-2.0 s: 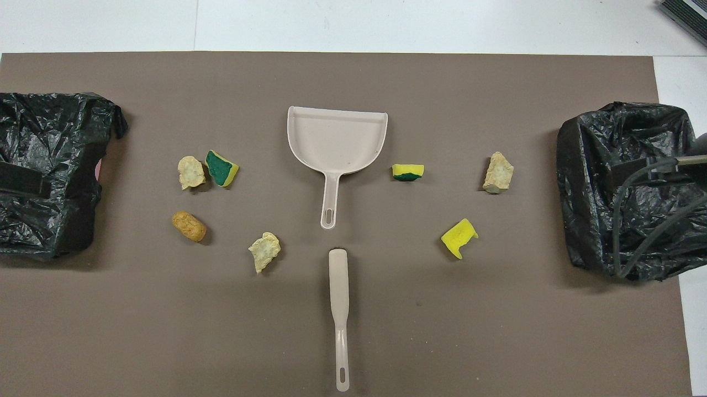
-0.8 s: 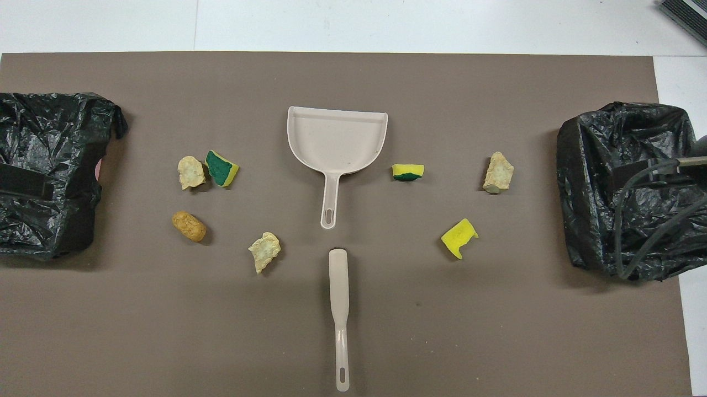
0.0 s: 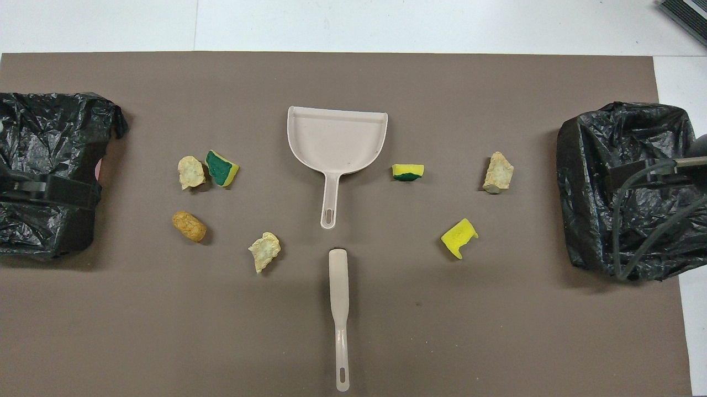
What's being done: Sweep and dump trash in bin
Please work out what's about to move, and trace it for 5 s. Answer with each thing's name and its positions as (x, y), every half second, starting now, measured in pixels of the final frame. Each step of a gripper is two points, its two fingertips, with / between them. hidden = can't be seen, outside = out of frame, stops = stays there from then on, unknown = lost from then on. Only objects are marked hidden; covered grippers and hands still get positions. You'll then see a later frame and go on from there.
beige dustpan: (337, 151) (337, 151) (337, 151) (337, 151) (337, 151) (337, 151) (336, 151) (331, 151) (334, 150) (335, 149) (344, 164)
beige hand brush: (340, 316) (340, 316) (340, 316) (340, 316) (340, 316) (340, 316) (337, 315) (326, 312) (284, 294) (217, 251) (160, 218)
robot's left gripper: (90, 200)/(22, 195) (190, 228)/(130, 222) (264, 262)/(212, 255) (317, 303)/(270, 297) (355, 331)/(312, 325) (356, 346)/(316, 340) (356, 340)/(323, 336) (338, 338)/(326, 337) (292, 318)/(280, 318) (226, 271)/(213, 271) (168, 233)/(155, 233)
robot's right gripper: (671, 181)/(610, 183) (664, 177)/(603, 180) (620, 186)/(561, 192) (529, 196)/(478, 199) (439, 193)/(393, 191) (371, 185)/(328, 181) (348, 186)/(308, 183) (334, 191)/(315, 190) (341, 191)/(327, 191) (358, 194)/(344, 196) (376, 203)/(363, 210)

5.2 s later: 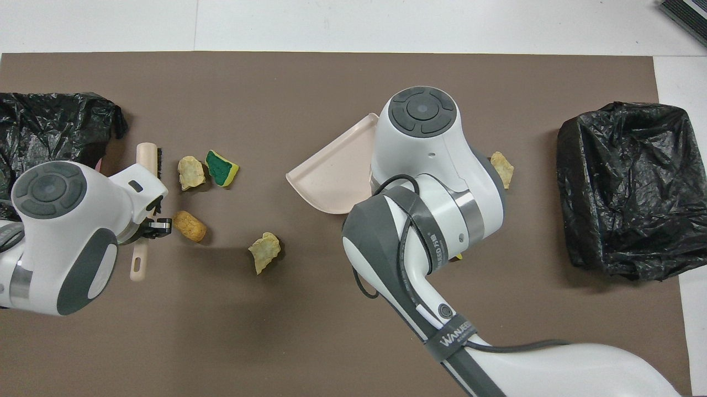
beige dustpan: (350, 174) (381, 221) (385, 248) (380, 255) (379, 254) (381, 259) (378, 264) (374, 265) stops
beige hand brush: (143, 210) (148, 216) (188, 221) (210, 228) (189, 244) (183, 268) (226, 275) (289, 279) (318, 277) (272, 243) (194, 196)
small ridged croissant piece: (191, 172) (192, 172) (220, 178) (248, 189) stops
green and yellow sponge piece: (222, 169) (223, 169) (246, 175) (273, 187) stops
brown oval nugget: (189, 226) (190, 227) (209, 238) (222, 250) (221, 250) (221, 250) (248, 241) (301, 233) (316, 234) (306, 235) (309, 235)
pale jagged bread piece: (264, 251) (264, 251) (264, 251) (264, 251) (264, 251) (264, 251) (279, 254) (330, 274) (366, 290) stops
robot's left gripper: (151, 231)/(138, 232) (155, 235)/(143, 235) (193, 241)/(181, 239) (213, 251)/(202, 248) (195, 262)/(182, 262) (191, 289)/(178, 292) (235, 290)/(223, 293) (306, 293)/(294, 295) (338, 302)/(326, 303) (283, 260)/(270, 260) (197, 218)/(185, 216)
robot's right gripper: (393, 212)/(381, 220) (431, 237)/(423, 250) (438, 245)/(436, 260) (431, 248)/(431, 263) (430, 247)/(429, 262) (435, 251)/(435, 266) (428, 255)/(429, 270) (425, 251)/(426, 266) stops

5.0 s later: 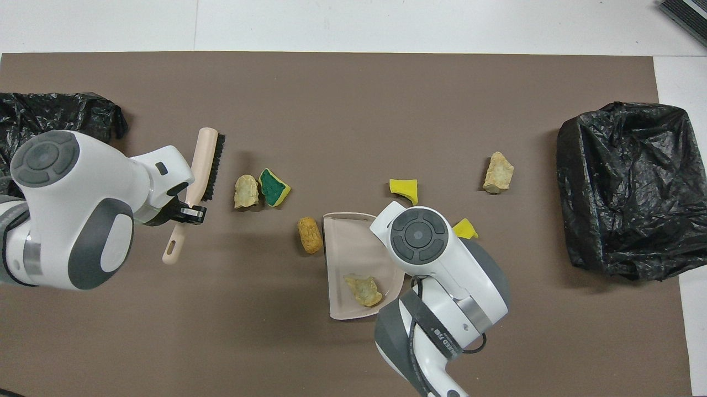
beige dustpan: (370, 265) (369, 266) (367, 267) (365, 267) (365, 266) (371, 257) (404, 237) (465, 213) (560, 208) (653, 205) (695, 178)
beige hand brush: (191, 194) (193, 190) (235, 222) (285, 273) (305, 275) (300, 274) (305, 303) (325, 345) (333, 360) (337, 368) (339, 358)
small ridged croissant piece: (246, 191) (247, 191) (271, 212) (319, 257) (335, 255) (339, 244) (370, 225) (426, 200) (519, 195) (610, 193) (648, 169)
green and yellow sponge piece: (274, 187) (275, 188) (300, 199) (362, 229) (375, 248) (384, 240) (420, 218) (481, 191) (575, 184) (667, 179) (702, 152)
brown oval nugget: (309, 235) (309, 235) (315, 240) (337, 259) (356, 260) (362, 252) (397, 232) (457, 207) (553, 201) (646, 197) (685, 173)
pale jagged bread piece: (362, 290) (360, 292) (357, 293) (356, 293) (359, 294) (366, 286) (402, 269) (464, 246) (563, 239) (660, 234) (691, 209)
robot's left gripper: (195, 217)/(183, 215) (185, 210)/(175, 205) (226, 242)/(217, 236) (281, 295)/(272, 289) (316, 299)/(304, 298) (315, 290)/(303, 293) (304, 312)/(291, 314) (334, 368)/(321, 370) (344, 389)/(332, 390) (347, 391)/(335, 392) (348, 381)/(337, 383)
robot's right gripper: (421, 251)/(422, 266) (421, 257)/(422, 271) (418, 258)/(418, 273) (417, 257)/(417, 271) (418, 257)/(418, 271) (422, 250)/(422, 265) (461, 227)/(462, 243) (530, 197)/(532, 214) (637, 194)/(641, 210) outside outside

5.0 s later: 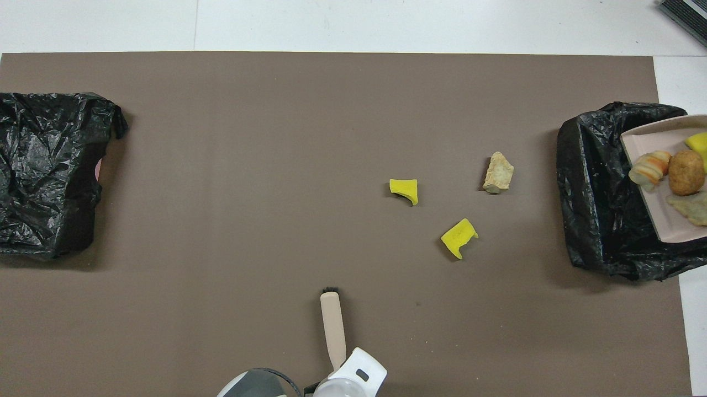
beige dustpan: (696, 178) (703, 173) (706, 173) (706, 172) hidden (706, 169) stops
small ridged croissant piece: (650, 169) (628, 157) stops
green and yellow sponge piece: (703, 151) (704, 161) (703, 162) (706, 161) hidden (703, 165) (701, 167) (693, 167) hidden hidden (692, 175)
brown oval nugget: (686, 172) (645, 177) (611, 207) stops
pale jagged bread piece: (692, 208) (681, 211) (637, 227) stops
robot's left gripper: (348, 381)/(336, 382) (344, 373)/(328, 374) (349, 368)/(320, 369) (325, 302)/(279, 303) (228, 226)/(175, 225) (114, 200)/(51, 195) (81, 189)/(13, 180) (68, 185)/outside (58, 184)/outside (79, 188)/(12, 179) (62, 187)/outside

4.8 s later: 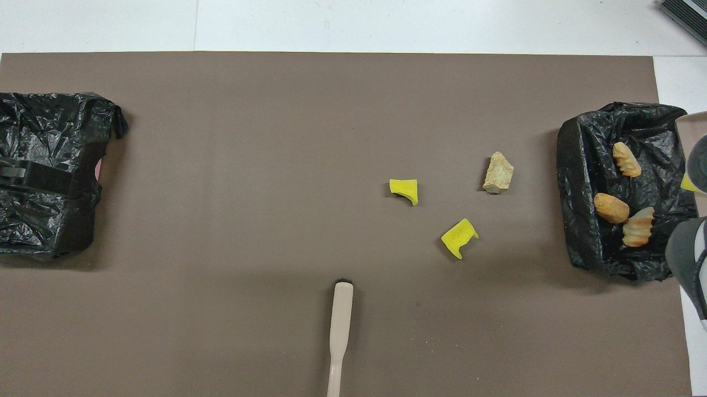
beige dustpan: (706, 165) (703, 165) (704, 164) (702, 158) (701, 163) (698, 165) (669, 165) (628, 163) (571, 160) (502, 158) (424, 156)
green and yellow sponge piece: (696, 175) (688, 174) (689, 172) hidden (671, 180) (669, 184) hidden hidden hidden hidden hidden
robot's left gripper: (69, 187)/(1, 180) (63, 190)/outside (65, 194)/outside (60, 193)/outside stops
robot's right gripper: outside outside outside outside outside outside outside outside (633, 205)/(620, 216) (535, 223)/(519, 227) (445, 225)/(428, 226)

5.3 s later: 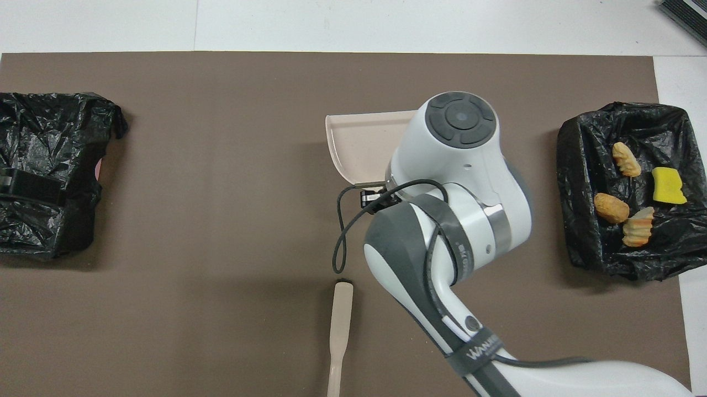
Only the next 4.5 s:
beige dustpan: (384, 154) (360, 145) (354, 151) stops
robot's left gripper: (58, 197)/outside (47, 197)/outside (16, 203)/outside (28, 196)/outside (88, 165)/(25, 154) (187, 141)/(133, 134) (282, 148)/(235, 144) (330, 159)/(287, 156) (356, 170)/(314, 169) (364, 177)/(324, 176)
robot's right gripper: (399, 212)/(383, 213) (367, 192)/(353, 192) (365, 190)/(340, 189) (374, 197)/(332, 195) (375, 255)/(328, 258) (360, 311)/(314, 312) (371, 358)/(326, 356) (361, 379)/(319, 376) (354, 380)/(323, 377) (341, 376)/(329, 375)

